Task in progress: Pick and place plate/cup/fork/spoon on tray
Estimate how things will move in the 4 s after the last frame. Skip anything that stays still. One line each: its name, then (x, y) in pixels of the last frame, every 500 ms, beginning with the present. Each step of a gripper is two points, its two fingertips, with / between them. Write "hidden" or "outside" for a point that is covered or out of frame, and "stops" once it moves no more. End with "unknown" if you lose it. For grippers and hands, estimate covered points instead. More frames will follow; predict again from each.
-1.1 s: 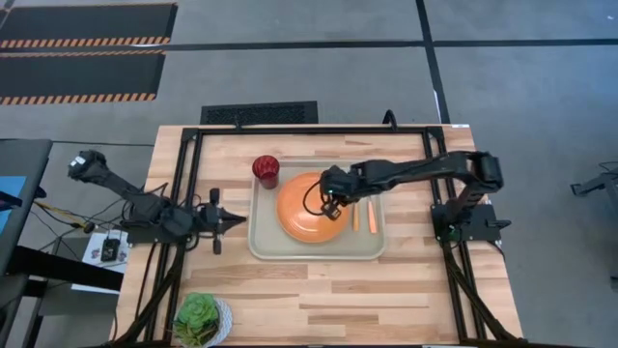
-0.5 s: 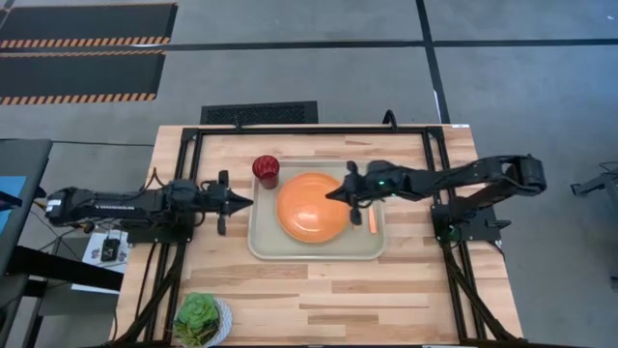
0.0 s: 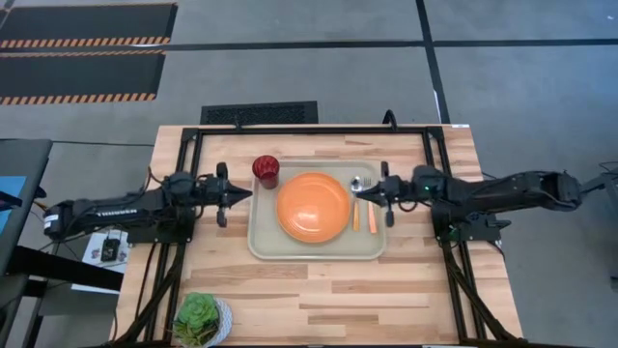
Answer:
robot's left gripper: (253, 193)/(253, 193) (248, 189)/(248, 189) (241, 188)/(241, 188) (240, 186)/(240, 186) stops
robot's right gripper: (355, 195)/(355, 194) (374, 191)/(374, 190) (387, 187)/(387, 187) (387, 183)/(387, 182) stops

